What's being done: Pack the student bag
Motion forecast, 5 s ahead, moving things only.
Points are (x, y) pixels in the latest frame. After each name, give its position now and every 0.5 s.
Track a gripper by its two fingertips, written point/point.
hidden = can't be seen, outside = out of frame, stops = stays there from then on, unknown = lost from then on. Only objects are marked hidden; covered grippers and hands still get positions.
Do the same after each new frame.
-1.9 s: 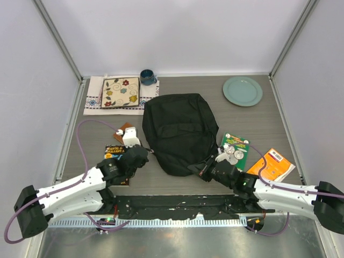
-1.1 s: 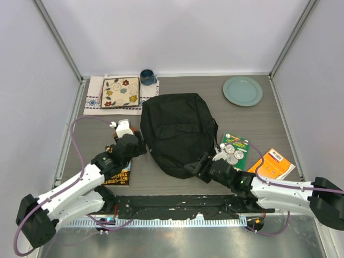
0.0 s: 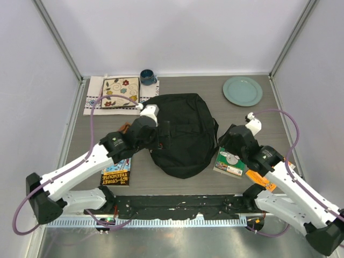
black and blue Treehouse book: (117, 166) (117, 166) (117, 166) (117, 166) (117, 166) (117, 166) (117, 166) (118, 166) (119, 166) (120, 165) (125, 162)
robot's left gripper: (154, 139)/(173, 141) (186, 137)/(203, 142) (196, 141)/(210, 146) (179, 135)/(198, 140) (112, 139)/(130, 131) (93, 162)/(105, 146) (106, 164)/(116, 149) (109, 164)/(119, 148) (96, 163)/(107, 148) (106, 166)/(116, 151) (111, 163)/(116, 155)
robot's right gripper: (220, 139)/(230, 144) (224, 143)/(233, 150) (229, 140)/(239, 148) (229, 140)/(241, 149) (186, 144)/(198, 145) (142, 157)/(156, 155) (131, 164)/(145, 161) (126, 165)/(140, 164) (125, 165)/(139, 164) (123, 162)/(137, 162) (125, 156)/(139, 157)

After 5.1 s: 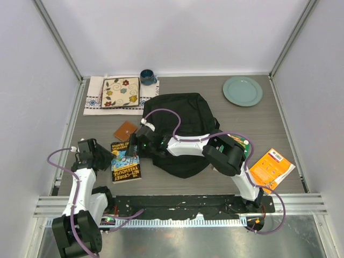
black and blue Treehouse book: (126, 162) (126, 159) (127, 158) (127, 146) (133, 135) (144, 128) (156, 132) (164, 133) (164, 138) (164, 141) (166, 134)
robot's left gripper: (112, 162)/(115, 156) (113, 157)/(115, 154) (115, 155)/(115, 154) (115, 143)/(115, 143) (120, 127)/(120, 127) (131, 122)/(131, 122) (142, 125)/(142, 125) (139, 126)/(145, 120) (151, 124)/(156, 122) (161, 126)/(162, 126) (158, 125)/(159, 124)
robot's right gripper: (126, 156)/(139, 157) (126, 155)/(140, 156) (127, 154)/(140, 155) (126, 150)/(141, 151) (146, 128)/(159, 132) (148, 132)/(158, 135) (156, 132)/(158, 133) (163, 134)/(165, 134) (164, 138)/(165, 138) (165, 143)/(166, 143) (171, 136)/(180, 137)

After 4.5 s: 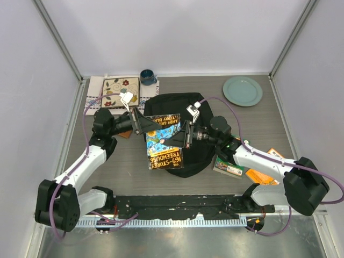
black and blue Treehouse book: (164, 141) (167, 134) (169, 127) (171, 121) (171, 121) (172, 121) (196, 122) (244, 120) (251, 124) (251, 125) (251, 127)
robot's left gripper: (161, 126)/(162, 126) (158, 125)/(159, 124) (149, 112)/(150, 110) (155, 111)/(156, 109) (156, 113)/(156, 111) (158, 114)/(158, 112) (164, 123)/(172, 116) (183, 146)/(196, 152) (196, 152)/(206, 157) (201, 155)/(208, 159) (203, 158)/(205, 160)
robot's right gripper: (165, 143)/(166, 143) (172, 135)/(181, 137) (184, 140)/(193, 146) (177, 133)/(182, 139) (177, 129)/(178, 133) (178, 130)/(179, 131) (199, 131)/(201, 132) (245, 129)/(247, 131) (249, 134)/(252, 137) stops

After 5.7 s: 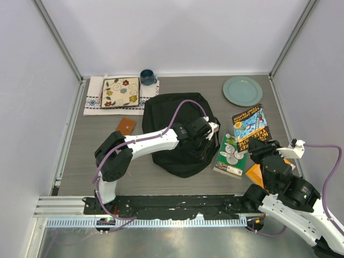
black and blue Treehouse book: (252, 128) (252, 128) (252, 130) (253, 135) (254, 137) (254, 137) (255, 137) (255, 137) (255, 138) (251, 138) (239, 140)
robot's left gripper: (203, 159)/(206, 160) (205, 160)/(206, 161) (200, 153)/(200, 153) (199, 139)/(208, 144) (206, 147)/(216, 151) (203, 147)/(210, 151) (201, 150)/(212, 155) (204, 152)/(210, 155) (204, 155)/(204, 155) (204, 146)/(204, 146) (198, 117)/(198, 117)
robot's right gripper: (250, 138)/(253, 140) (250, 138)/(253, 141) (250, 139)/(253, 142) (252, 144)/(255, 147) (253, 145)/(255, 148) (254, 145)/(256, 148) (254, 145)/(256, 148) (254, 146)/(257, 149) (254, 146)/(257, 149) (254, 146)/(257, 149) (241, 148)/(243, 150)

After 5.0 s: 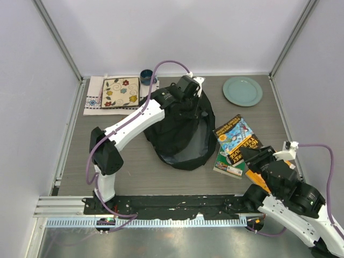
black and blue Treehouse book: (238, 140) (210, 146) (209, 148) (208, 150) (203, 153) (195, 146) (190, 134) (186, 128) hidden hidden hidden
robot's right gripper: (240, 148)/(243, 150) (213, 151)/(215, 153) (235, 140)/(237, 141) (214, 155)/(216, 157) (210, 159)/(212, 160) (197, 148)/(198, 150) (195, 136)/(196, 139) (185, 130)/(187, 133) (186, 125)/(191, 132) (188, 130)/(193, 138) (187, 133)/(187, 134)

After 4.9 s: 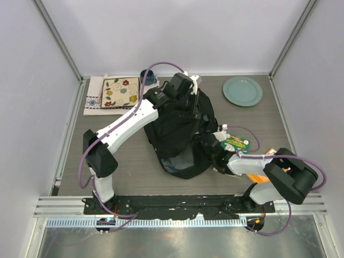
robot's left gripper: (200, 117)/(200, 117) (200, 118)/(200, 118) (194, 119)/(194, 119) (198, 127)/(208, 128) (200, 152)/(210, 158) (183, 165)/(193, 171) (181, 169)/(191, 175) (185, 172)/(195, 178) (190, 175)/(202, 183) (185, 162)/(201, 171) (188, 166)/(199, 174)
robot's right gripper: (189, 136)/(189, 137) (182, 129)/(185, 135) (201, 128)/(210, 137) (228, 138)/(243, 149) (221, 148)/(233, 156) (207, 145)/(218, 152) (209, 144)/(218, 152) (205, 147)/(206, 148) (199, 130)/(200, 130) stops

